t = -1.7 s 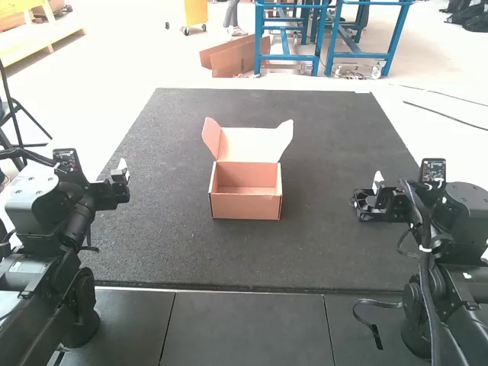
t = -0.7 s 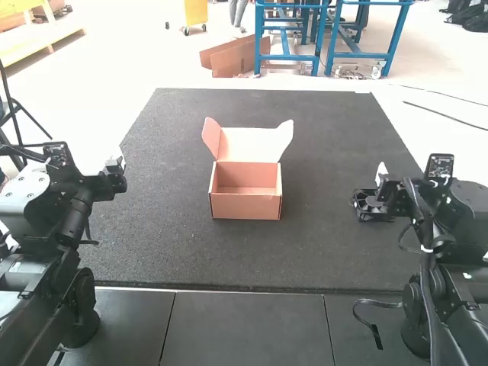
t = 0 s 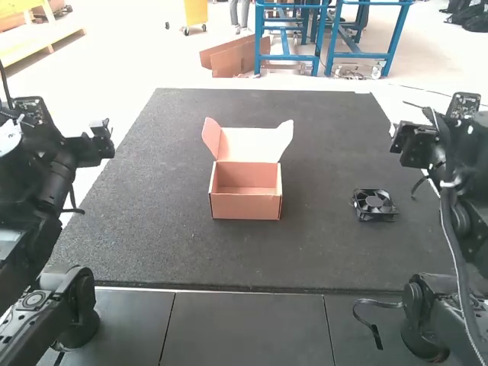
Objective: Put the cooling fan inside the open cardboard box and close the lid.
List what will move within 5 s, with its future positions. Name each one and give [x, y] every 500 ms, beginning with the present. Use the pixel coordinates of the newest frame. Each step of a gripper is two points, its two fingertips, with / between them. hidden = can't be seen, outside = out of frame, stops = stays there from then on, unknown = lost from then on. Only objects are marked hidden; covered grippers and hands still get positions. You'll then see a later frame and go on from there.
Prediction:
black cooling fan: [375, 205] [375, 205] [375, 205] [375, 205] [375, 205] [375, 205] [375, 205] [375, 205] [376, 205] [379, 204] [382, 191]
robot's left gripper: [54, 119]/[104, 114] [70, 114]/[117, 113] [79, 118]/[124, 118] stops
robot's right gripper: [397, 123]/[443, 127] [394, 107]/[437, 114] [388, 119]/[429, 127] [392, 156]/[431, 161] [395, 180]/[433, 182] [391, 194]/[428, 196] [390, 202]/[426, 203] [392, 199]/[427, 203] [388, 202]/[422, 207] [398, 207]/[405, 208] [397, 200]/[397, 200]

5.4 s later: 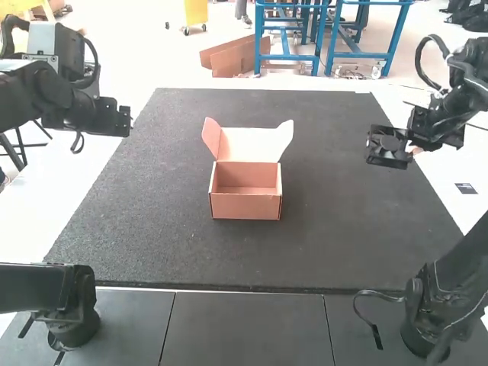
black cooling fan: [388, 147] [318, 125] [272, 141] [254, 151] [249, 164] [248, 175] [251, 188] [252, 193] stops
robot's left gripper: [82, 123]/[126, 125] [84, 129]/[128, 132] [86, 129]/[129, 131] [86, 128]/[129, 130] [86, 128]/[129, 130] [86, 128]/[130, 130] [87, 128]/[131, 130] [105, 127]/[147, 130] [131, 126]/[169, 129] [149, 125]/[183, 128] [159, 125]/[192, 128]
robot's right gripper: [408, 153]/[408, 153] [343, 121]/[343, 121] [289, 148]/[289, 148] [274, 154]/[274, 154] [267, 165]/[267, 165] [265, 175]/[265, 175] [257, 175]/[268, 176] [240, 135]/[267, 140] [269, 115]/[301, 115] [287, 106]/[318, 107] [283, 108]/[314, 109]

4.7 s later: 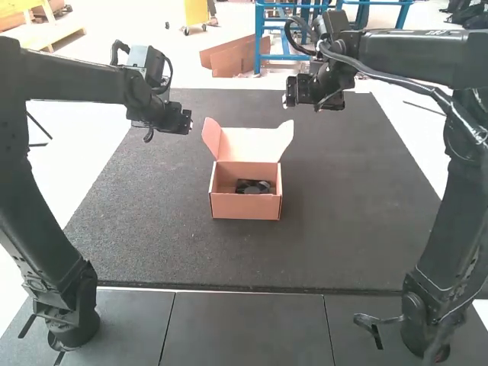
robot's left gripper: [153, 125]/[187, 127] [166, 123]/[198, 126] [184, 120]/[215, 123] [185, 121]/[216, 124] [185, 122]/[216, 124] [185, 122]/[216, 124] [185, 122]/[216, 125] [185, 122]/[216, 125] [184, 123]/[215, 125] [184, 126]/[215, 129] [188, 132]/[220, 136]
robot's right gripper: [287, 105]/[318, 106] [284, 107]/[314, 108] [287, 115]/[314, 118] [287, 121]/[303, 123] [283, 128]/[296, 130] [284, 124]/[293, 126] [286, 120]/[291, 121] [287, 124]/[288, 124] [285, 125]/[285, 125] [274, 125]/[274, 125] [273, 132]/[273, 132]

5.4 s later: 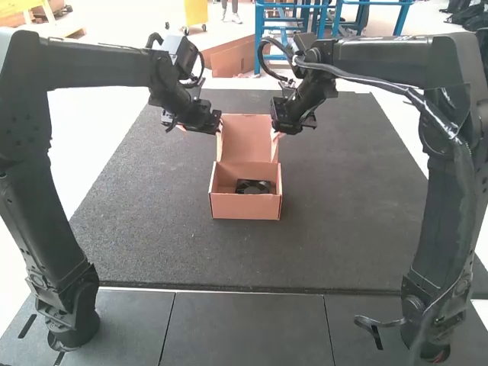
cardboard box with hinged lid: [246, 168] [246, 166] [246, 169] [246, 174] [246, 178] [246, 180] [246, 180] [246, 181] [246, 181] [246, 189] [246, 191]
robot's left gripper: [186, 128]/[218, 132] [186, 135]/[219, 140] [183, 142]/[216, 148] [182, 151]/[215, 157] [179, 156]/[212, 162] [176, 149]/[210, 155] [173, 109]/[209, 115] [200, 125]/[234, 134] [207, 128]/[240, 138] [208, 144]/[240, 155] [209, 166]/[239, 180]
robot's right gripper: [274, 137]/[274, 137] [274, 149]/[274, 149] [274, 162]/[274, 162] [277, 171]/[277, 171] [281, 184]/[281, 184] [264, 173]/[293, 170] [277, 146]/[308, 143] [293, 115]/[325, 113] [310, 117]/[343, 116] [333, 129]/[368, 128] [335, 132]/[370, 132]

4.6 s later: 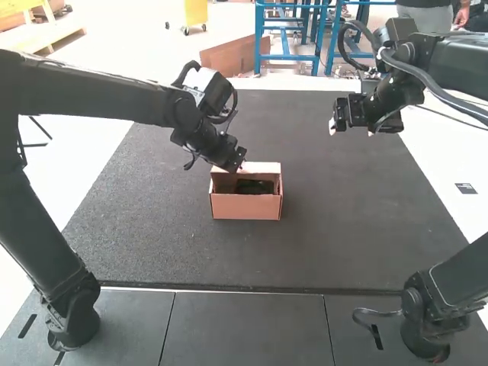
robot's left gripper: [208, 152]/[240, 164] [207, 169]/[238, 183] [201, 162]/[231, 179] [171, 80]/[209, 88] [142, 87]/[182, 92] [118, 106]/[159, 110] [109, 124]/[151, 128] [106, 147]/[149, 152] [109, 165]/[150, 170] [100, 166]/[142, 169] [91, 167]/[134, 168]
robot's right gripper: [333, 131]/[368, 130] [337, 134]/[372, 133] [338, 135]/[373, 134] [339, 130]/[374, 128] [359, 110]/[396, 110] [377, 106]/[417, 105] [375, 121]/[415, 120] [373, 140]/[414, 138] [375, 148]/[416, 145] [377, 163]/[420, 161] [377, 177]/[419, 175]

